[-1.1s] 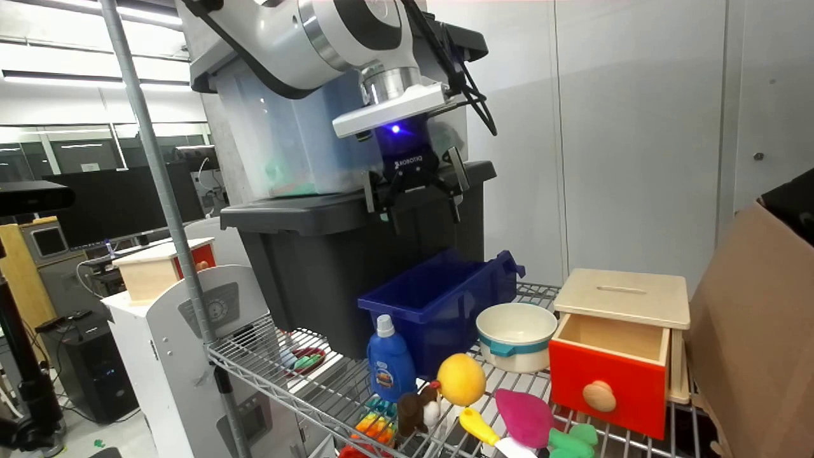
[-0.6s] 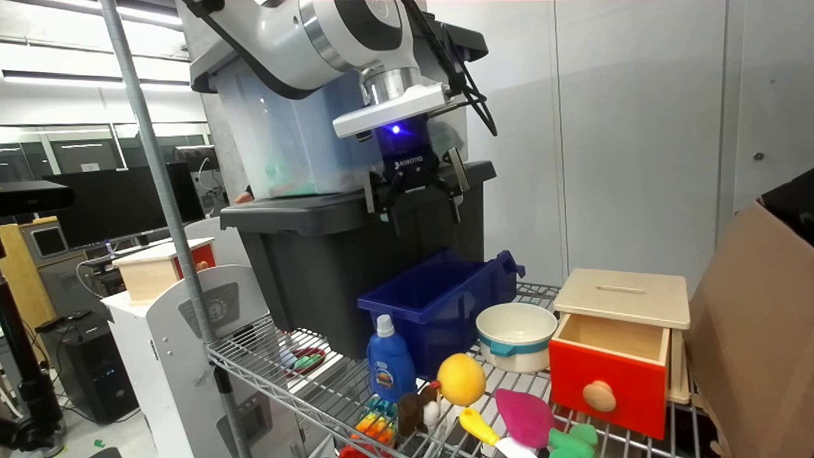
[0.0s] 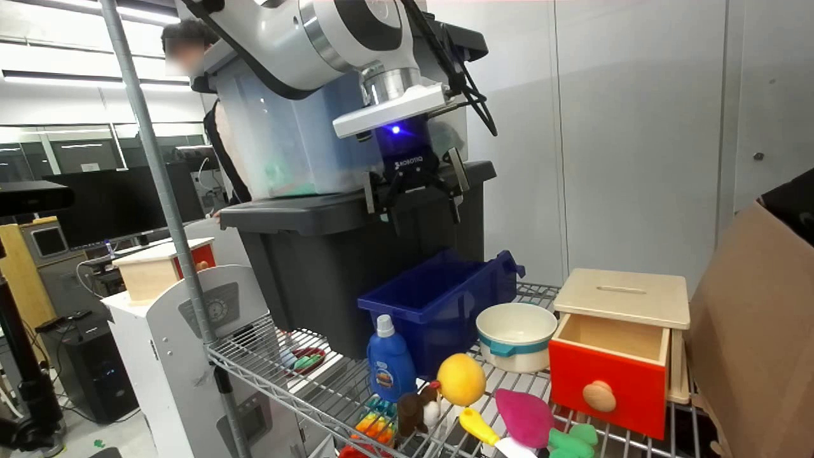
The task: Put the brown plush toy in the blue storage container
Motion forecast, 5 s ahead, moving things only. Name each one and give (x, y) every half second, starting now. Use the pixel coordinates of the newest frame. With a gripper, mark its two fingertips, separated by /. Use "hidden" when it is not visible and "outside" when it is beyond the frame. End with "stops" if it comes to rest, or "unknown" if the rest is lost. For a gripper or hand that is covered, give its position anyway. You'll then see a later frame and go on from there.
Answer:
gripper: (456, 223)/(400, 235) (456, 226)/(400, 238) (454, 237)/(398, 248) (452, 246)/(395, 257) (444, 266)/(386, 274) (438, 271)/(379, 279) (436, 284)/(375, 291) (433, 319)/(368, 321) (420, 331)/(355, 330) (394, 378)/(332, 367) (390, 350)/(328, 347)

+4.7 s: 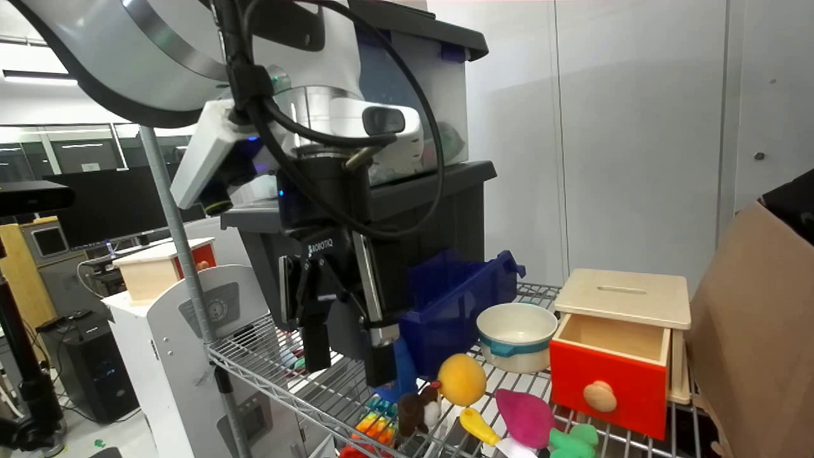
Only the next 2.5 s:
gripper: (381, 381)/(322, 370) (400, 313)/(337, 318) (403, 288)/(340, 294) (403, 263)/(341, 270) (398, 243)/(338, 253) (392, 244)/(332, 254)

